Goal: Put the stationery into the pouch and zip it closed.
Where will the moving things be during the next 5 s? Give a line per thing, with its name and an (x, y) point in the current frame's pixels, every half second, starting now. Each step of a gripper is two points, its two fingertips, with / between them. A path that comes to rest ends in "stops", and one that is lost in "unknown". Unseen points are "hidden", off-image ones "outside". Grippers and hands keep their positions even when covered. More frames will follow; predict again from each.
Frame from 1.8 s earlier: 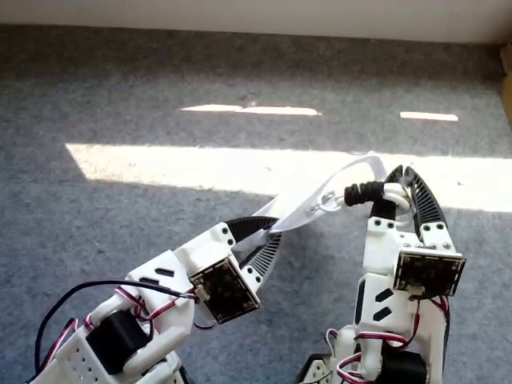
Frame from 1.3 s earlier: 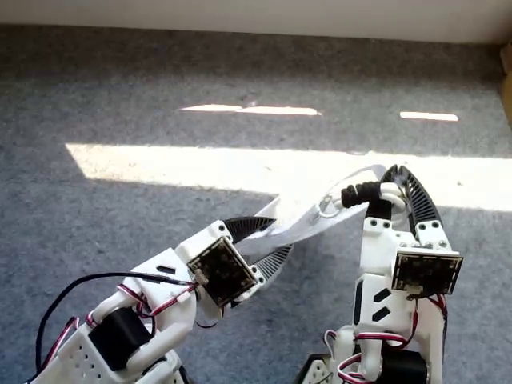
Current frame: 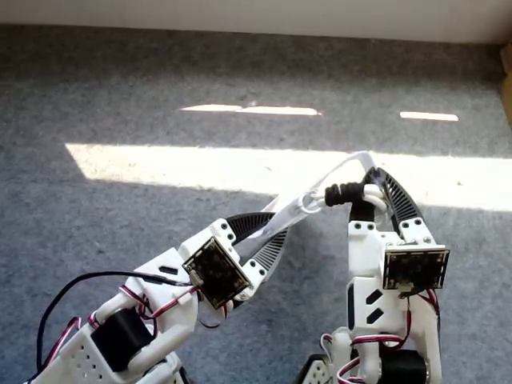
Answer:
translucent zip pouch: (302, 199) (289, 191) (270, 175) (270, 175) (270, 175) (270, 175) (270, 178) (252, 190) (243, 190) stops
left gripper: (283, 214)/(289, 223) (266, 202)/(270, 212) (244, 188)/(250, 197) (244, 188)/(250, 197) (244, 188)/(250, 197) (244, 188)/(250, 197) (245, 191)/(250, 200) (233, 204)/(238, 212) (225, 204)/(230, 212) stops
right gripper: (373, 167)/(379, 168) (356, 179)/(384, 172) (304, 206)/(344, 183) (279, 211)/(312, 189) (276, 205)/(301, 188) (273, 198)/(289, 187) (291, 187)/(304, 179) (327, 169)/(335, 168) (302, 199)/(334, 182) (275, 216)/(316, 189) (255, 216)/(294, 187)

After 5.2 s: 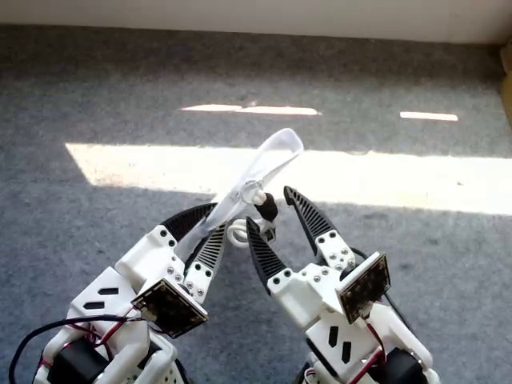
translucent zip pouch: (242, 189) (242, 189) (242, 189) (242, 189) (242, 189) (242, 189) (243, 192) (243, 196) (240, 200) (234, 196) (209, 187)
left gripper: (222, 203)/(227, 211) (222, 203)/(227, 211) (222, 203)/(227, 211) (222, 203)/(227, 211) (222, 203)/(227, 211) (223, 204)/(228, 212) (226, 206)/(231, 214) (228, 209)/(232, 217) (223, 212)/(228, 220) (211, 207)/(217, 214) (177, 193)/(185, 199)
right gripper: (247, 217)/(286, 186) (244, 210)/(275, 186) (242, 205)/(264, 188) (245, 211)/(272, 189) (245, 210)/(271, 190) (250, 207)/(275, 186) (268, 193)/(290, 177) (288, 178)/(308, 167) (310, 162)/(332, 154) (312, 160)/(334, 153) (317, 157)/(337, 152)

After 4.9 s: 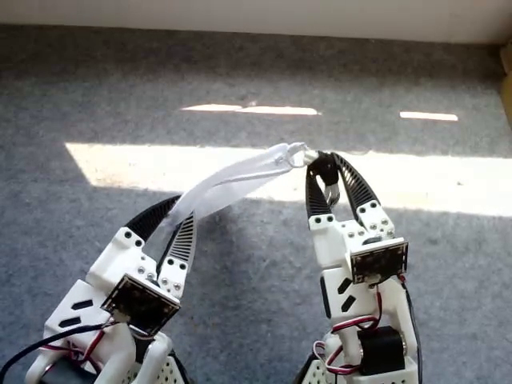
translucent zip pouch: (218, 190) (175, 173) (151, 162) (189, 184) (233, 234) (245, 228) stops
left gripper: (186, 194)/(194, 201) (141, 186)/(151, 192) (134, 181)/(144, 186) (168, 184)/(197, 196) (180, 199)/(234, 226) (175, 201)/(218, 217) (173, 186)/(176, 189) (145, 198)/(147, 200) (126, 233)/(130, 234) (131, 249)/(135, 250) (133, 264)/(137, 264)
right gripper: (310, 158)/(332, 152) (346, 152)/(355, 151) (353, 153)/(394, 150) (353, 156)/(402, 156) (353, 157)/(403, 157) (331, 159)/(380, 154) (310, 165)/(314, 165) (311, 205)/(315, 205) (304, 241)/(309, 239) (296, 256)/(301, 254) (295, 261)/(300, 260)

